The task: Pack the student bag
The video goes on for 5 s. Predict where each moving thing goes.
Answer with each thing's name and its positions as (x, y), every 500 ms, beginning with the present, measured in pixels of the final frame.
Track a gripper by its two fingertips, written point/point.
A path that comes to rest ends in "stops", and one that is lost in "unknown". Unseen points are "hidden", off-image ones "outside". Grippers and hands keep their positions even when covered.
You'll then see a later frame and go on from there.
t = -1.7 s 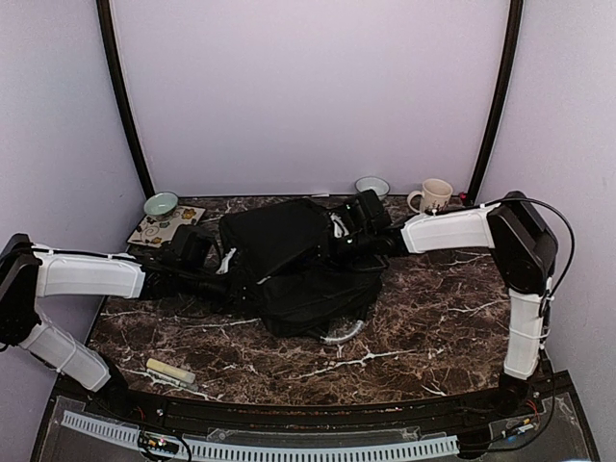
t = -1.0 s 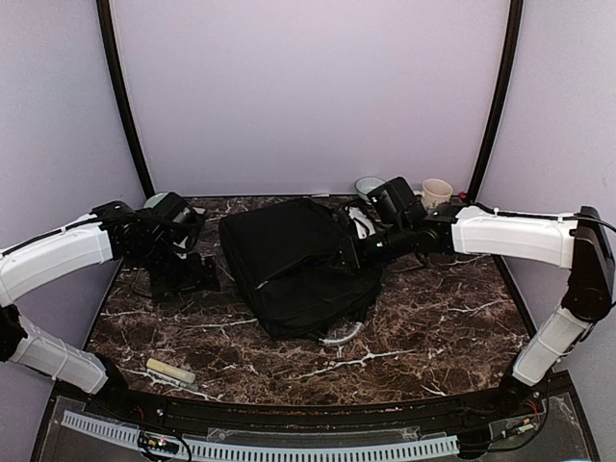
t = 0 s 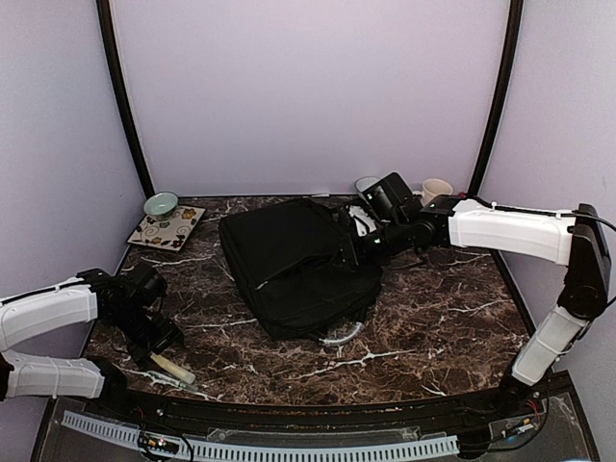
pale yellow highlighter: (172, 368) (178, 363) (190, 340) (228, 278) (258, 231) (265, 221) (275, 219) (298, 219) (332, 240) (334, 268) (332, 262)
robot's left gripper: (161, 368)/(183, 347) (167, 362)/(180, 352) (178, 334)/(185, 329) (208, 263)/(213, 255) (251, 229)/(254, 220) (258, 222)/(260, 213) (259, 220)/(261, 210) (245, 240)/(265, 211) (227, 275)/(256, 268) (239, 306)/(263, 303) (249, 314)/(271, 311)
robot's right gripper: (330, 267)/(341, 267) (331, 268)/(342, 268) (338, 260)/(349, 260) (310, 244)/(327, 250) (275, 234)/(292, 242) (269, 231)/(279, 236) (274, 230)/(278, 232) (297, 233)/(301, 235) (345, 247)/(349, 250) (343, 278)/(346, 282) (335, 260)/(337, 264)

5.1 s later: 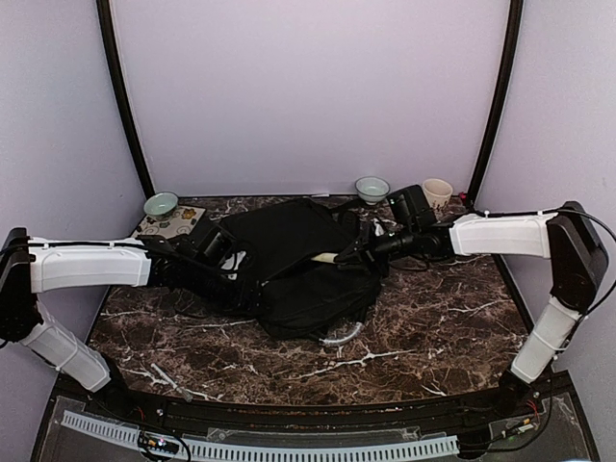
pale yellow highlighter: (331, 258) (320, 250) (310, 250) (309, 251) hidden hidden (312, 247) (312, 247) (312, 247) (312, 247) hidden
white pen with clear cap: (171, 382) (171, 382) (171, 382) (171, 382) (171, 382) (171, 382) (171, 382) (171, 382) (185, 353) (219, 280) (256, 244)
robot's left gripper: (249, 314)/(271, 310) (247, 310)/(269, 307) (240, 303)/(262, 300) (235, 302)/(257, 298) (228, 299)/(251, 295) (206, 304)/(234, 298) (148, 345)/(179, 335) (150, 380)/(168, 366) (167, 368)/(169, 367) (203, 268)/(204, 266) (258, 226)/(259, 223)
robot's right gripper: (338, 260)/(340, 264) (323, 256)/(326, 259) (305, 244)/(316, 255) (322, 255)/(327, 258) (311, 261)/(313, 262) (308, 256)/(310, 256) (327, 259)/(336, 262) (353, 267)/(366, 270) (353, 256)/(367, 259) (320, 229)/(344, 236) (281, 246)/(304, 249)

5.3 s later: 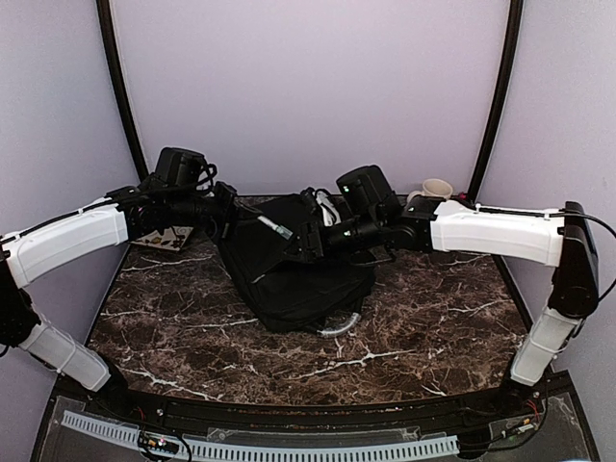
white pen with clear cap: (275, 227) (277, 222) (278, 221) (302, 238) (320, 268) (300, 265) (292, 261) (290, 261) (291, 263) (291, 263) hidden
robot's left gripper: (260, 219)/(261, 216) (261, 214)/(262, 212) (262, 213)/(262, 210) (236, 239)/(256, 201) (198, 245)/(225, 222) (188, 245)/(214, 227) (193, 255)/(221, 240) (200, 251)/(229, 238) (197, 256)/(226, 243) (193, 254)/(221, 241) (191, 263)/(220, 250)
robot's right gripper: (279, 255)/(298, 258) (282, 235)/(293, 241) (285, 229)/(288, 231) (308, 243)/(310, 244) (340, 282)/(343, 283) (303, 270)/(306, 271) (294, 257)/(299, 258) (300, 248)/(306, 248) (303, 263)/(306, 262) (298, 274)/(300, 274) (285, 263)/(287, 263)

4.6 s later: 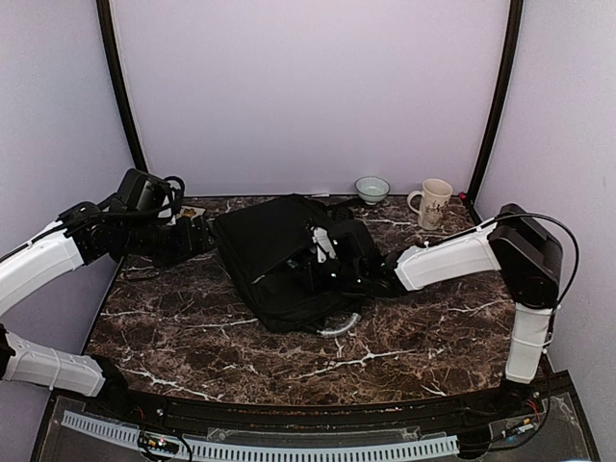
robot's left gripper: (191, 254)/(220, 241) (193, 271)/(224, 257) (214, 302)/(237, 278) (241, 290)/(251, 275) (248, 274)/(249, 273) (248, 270)/(249, 269) (246, 272)/(247, 272) (246, 273)/(246, 272) (246, 273)/(247, 272) (244, 266)/(245, 266) (240, 266)/(241, 266)
robot's right gripper: (294, 272)/(296, 272) (286, 264)/(289, 263) (320, 269)/(328, 267) (321, 251)/(333, 247) (296, 258)/(309, 247) (267, 290)/(274, 271) (261, 288)/(267, 268) (256, 284)/(260, 270) (256, 273)/(256, 273) (265, 264)/(265, 264) (297, 254)/(297, 254)

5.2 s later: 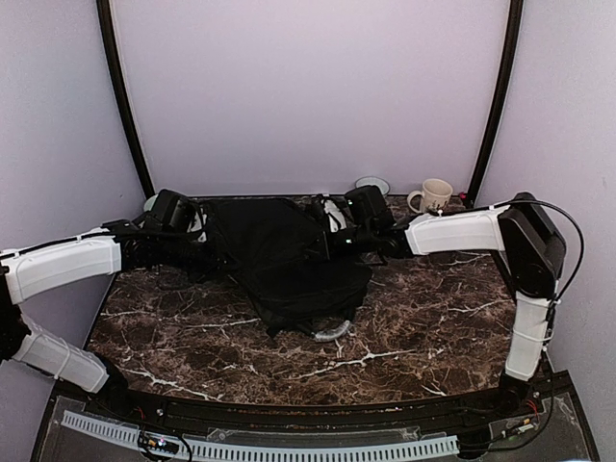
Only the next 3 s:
black backpack: (287, 263) (284, 264) (285, 264) (293, 280) (293, 285) stops
robot's left gripper: (239, 266)/(239, 266) (236, 266)/(236, 265) (235, 266)/(236, 266) (224, 266)/(239, 257) (177, 254)/(211, 247) (141, 254)/(174, 257) (137, 254)/(167, 254)
robot's right gripper: (306, 249)/(306, 249) (336, 239)/(336, 239) (346, 233)/(346, 233) (367, 221)/(371, 222) (415, 218)/(449, 226) (453, 230)/(489, 233) (464, 249)/(497, 252)

